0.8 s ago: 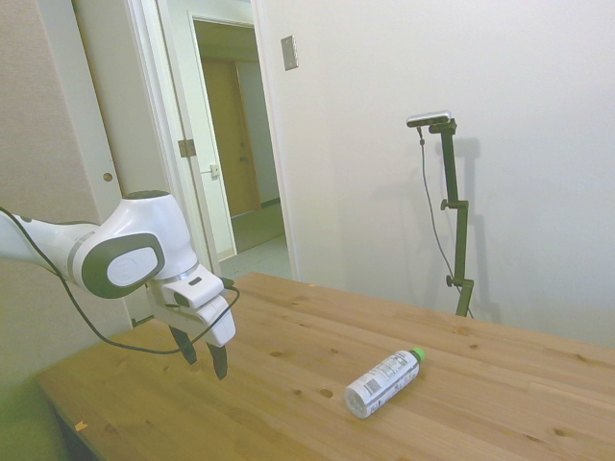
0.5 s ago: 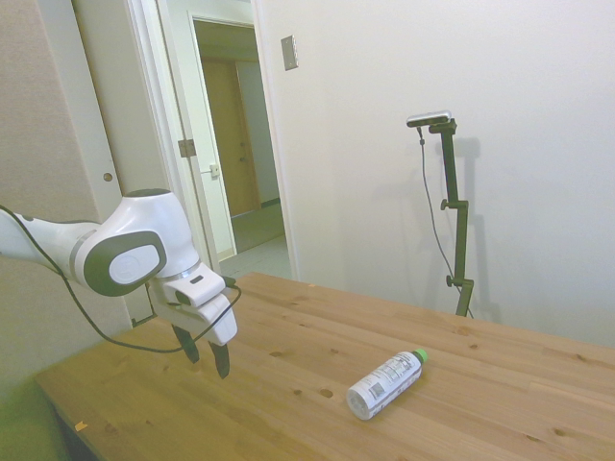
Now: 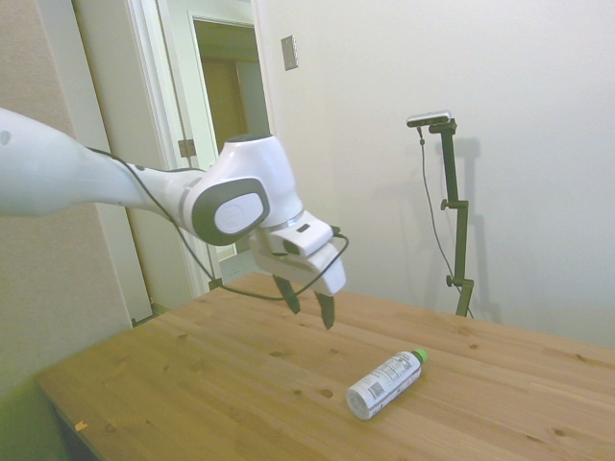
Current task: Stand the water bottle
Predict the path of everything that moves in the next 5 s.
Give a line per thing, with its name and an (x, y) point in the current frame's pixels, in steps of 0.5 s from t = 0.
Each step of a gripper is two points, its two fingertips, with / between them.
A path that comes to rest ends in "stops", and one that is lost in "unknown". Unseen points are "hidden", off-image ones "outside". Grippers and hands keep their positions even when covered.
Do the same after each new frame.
white water bottle with green cap: (386, 384) (386, 384) (386, 384) (386, 384) (386, 384) (386, 384) (380, 382) (377, 376) (365, 330) (362, 309) (377, 287)
gripper: (320, 325)/(291, 311) (382, 321)/(350, 307) (427, 345)/(395, 329) (436, 354)/(404, 338) (429, 368)/(397, 353) (430, 374)/(399, 358) (425, 370)/(402, 358) (417, 364)/(409, 359) (398, 298)/(391, 294) (380, 278)/(374, 274) (388, 253)/(382, 250)

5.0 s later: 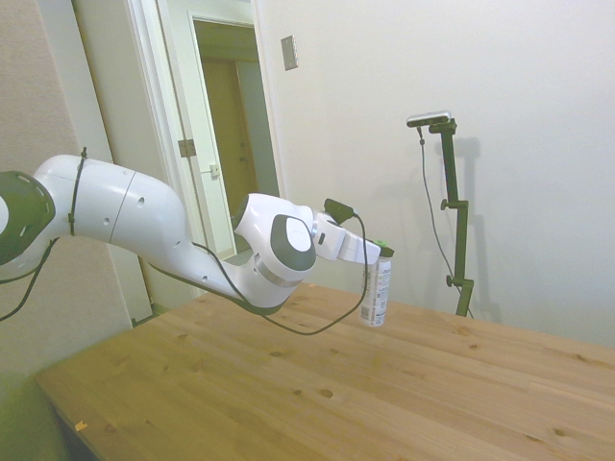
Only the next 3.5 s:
white water bottle with green cap: (377, 287) (352, 303) stops
gripper: (388, 253)/(382, 250) (360, 269)/(355, 265) (359, 273)/(354, 269) (359, 273)/(354, 270) (360, 272)/(347, 263) (343, 272)/(323, 261) (323, 299)/(299, 288) (310, 315)/(283, 303)

